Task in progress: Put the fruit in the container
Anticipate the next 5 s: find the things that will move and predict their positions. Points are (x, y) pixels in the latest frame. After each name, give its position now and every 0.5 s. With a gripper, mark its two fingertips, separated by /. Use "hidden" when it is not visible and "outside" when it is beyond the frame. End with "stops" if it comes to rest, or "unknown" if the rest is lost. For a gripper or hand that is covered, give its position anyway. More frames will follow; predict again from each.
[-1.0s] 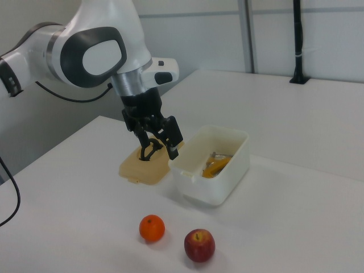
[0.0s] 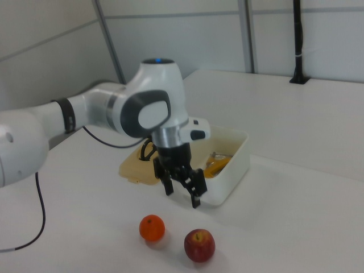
red apple: (200, 246) (200, 246) (201, 237) (202, 210) (201, 161) (207, 166) (213, 179) stops
orange: (152, 228) (152, 228) (152, 228) (152, 228) (152, 228) (152, 228) (152, 228) (153, 228) (153, 225) (155, 214) (169, 161)
gripper: (196, 206)/(171, 195) (210, 237)/(185, 228) (211, 254)/(187, 245) (213, 213)/(190, 207) (210, 165)/(189, 160) (212, 159)/(192, 152) (189, 173)/(168, 167) (164, 213)/(142, 208) (163, 233)/(140, 229) (163, 227)/(144, 224) (178, 167)/(159, 164)

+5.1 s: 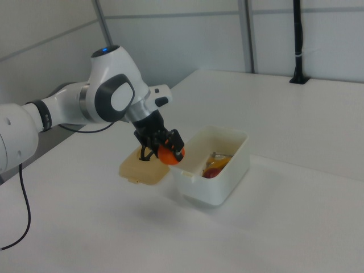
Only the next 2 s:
orange: (171, 152) (177, 161) (183, 170) (189, 179) (189, 179)
gripper: (180, 160)/(161, 158) (204, 151)/(187, 147) (206, 146)/(187, 141) (180, 165)/(161, 159) (152, 167)/(134, 158)

